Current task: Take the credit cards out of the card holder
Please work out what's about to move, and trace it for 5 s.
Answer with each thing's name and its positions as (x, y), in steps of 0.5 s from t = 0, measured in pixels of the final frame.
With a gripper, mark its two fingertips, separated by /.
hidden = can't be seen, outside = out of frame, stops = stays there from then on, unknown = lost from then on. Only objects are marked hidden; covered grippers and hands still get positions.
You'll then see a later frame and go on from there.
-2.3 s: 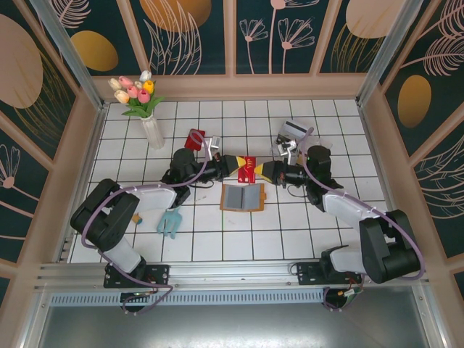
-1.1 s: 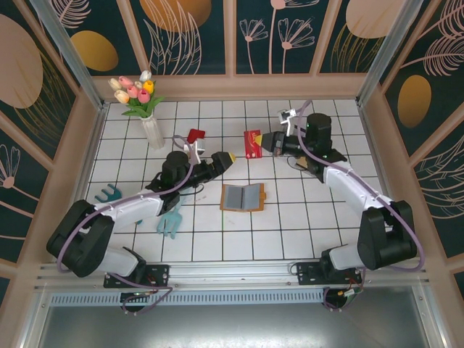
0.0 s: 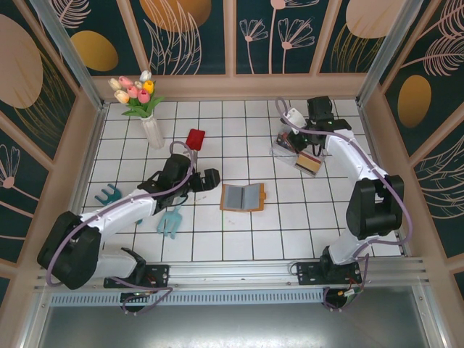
red credit card: (291, 143) hidden hidden hidden hidden hidden (312, 154) stops
robot's left gripper: (195, 179)/(216, 176) (197, 182)/(218, 178) (199, 180)/(220, 177) (201, 181)/(222, 177) (204, 179)/(224, 175) (205, 180)/(225, 176) (205, 180)/(225, 176) (204, 186)/(224, 181) (207, 186)/(223, 180) (217, 189)/(227, 184) (221, 189)/(228, 185)
robot's right gripper: (290, 139)/(290, 138) (299, 147)/(299, 147) (307, 150)/(307, 150) (308, 149)/(308, 149) (309, 153)/(309, 152) (306, 156)/(311, 150) (300, 139)/(307, 132) (269, 152)/(283, 148) (240, 190)/(252, 191) (239, 198)/(252, 199) (241, 198)/(251, 198)

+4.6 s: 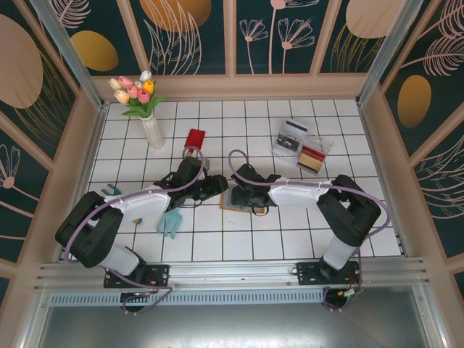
robot's left gripper: (218, 189)/(227, 185) (222, 190)/(229, 187) (225, 202)/(230, 199) (228, 204)/(232, 202) (236, 196)/(240, 193) (251, 194)/(257, 191) (240, 187)/(248, 184) (218, 186)/(224, 183) (221, 193)/(225, 191) (229, 190)/(232, 189) (228, 193)/(232, 192)
robot's right gripper: (237, 198)/(251, 199) (241, 198)/(251, 198) (240, 198)/(250, 198) (240, 198)/(249, 198) (243, 182)/(255, 185) (258, 173)/(271, 178) (255, 172)/(268, 177) (242, 187)/(249, 190) (241, 193)/(243, 194) (242, 197)/(244, 198) (242, 197)/(245, 198)

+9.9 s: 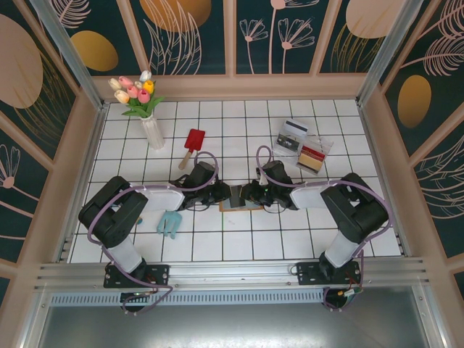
black credit card: (237, 196) (237, 196) (248, 185) (254, 170) (252, 151) (250, 146) (251, 149) (266, 133) (275, 130) (283, 132) (288, 138)
robot's left gripper: (226, 195)/(230, 194) (226, 195)/(230, 193) (227, 193)/(234, 191) (237, 172)/(246, 167) (247, 150)/(250, 146) (248, 142)/(248, 141) (248, 143)/(248, 143) (236, 148)/(244, 140) (210, 152)/(227, 145) (196, 170)/(216, 164) (196, 172)/(216, 166)
robot's right gripper: (241, 195)/(244, 196) (244, 195)/(244, 195) (258, 189)/(258, 189) (262, 169)/(262, 170) (260, 150)/(260, 150) (257, 138)/(258, 141) (255, 143)/(255, 143) (268, 129)/(268, 129) (274, 128)/(274, 128) (285, 133)/(286, 133) (287, 136)/(287, 136)

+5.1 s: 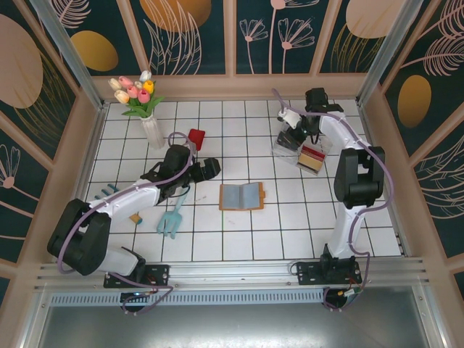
robot's left gripper: (196, 172)/(217, 166) (198, 174)/(218, 168) (199, 177)/(218, 170) (199, 180)/(218, 173) (205, 187)/(218, 181) (219, 194)/(227, 191) (223, 198)/(229, 195) (223, 199)/(230, 196) (225, 199)/(231, 196) (227, 198)/(232, 195) (233, 196)/(237, 194)
robot's right gripper: (287, 137)/(287, 136) (287, 136)/(287, 136) (284, 137)/(286, 133) (276, 119)/(281, 114) (256, 150)/(268, 145) (250, 173)/(261, 176) (244, 192)/(251, 193) (243, 193)/(250, 195) (241, 193)/(249, 195) stops

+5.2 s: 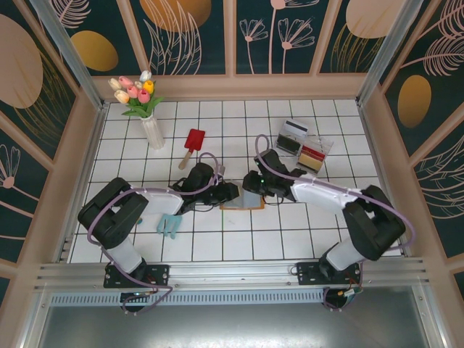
robot's left gripper: (236, 196)/(240, 193) (247, 199)/(253, 197) (247, 198)/(256, 195) (238, 189)/(244, 187) (222, 195)/(228, 193) (226, 194)/(233, 192) (225, 195)/(233, 193) (228, 194)/(235, 193) (230, 196)/(237, 194) (236, 193)/(242, 192) (246, 191)/(254, 189)
robot's right gripper: (246, 184)/(251, 186) (260, 177)/(267, 180) (261, 177)/(269, 181) (257, 182)/(264, 185) (247, 189)/(255, 192) (247, 190)/(256, 193) (247, 190)/(256, 193) (247, 191)/(255, 194) (246, 191)/(253, 193) (247, 191)/(253, 193) (261, 181)/(266, 184)

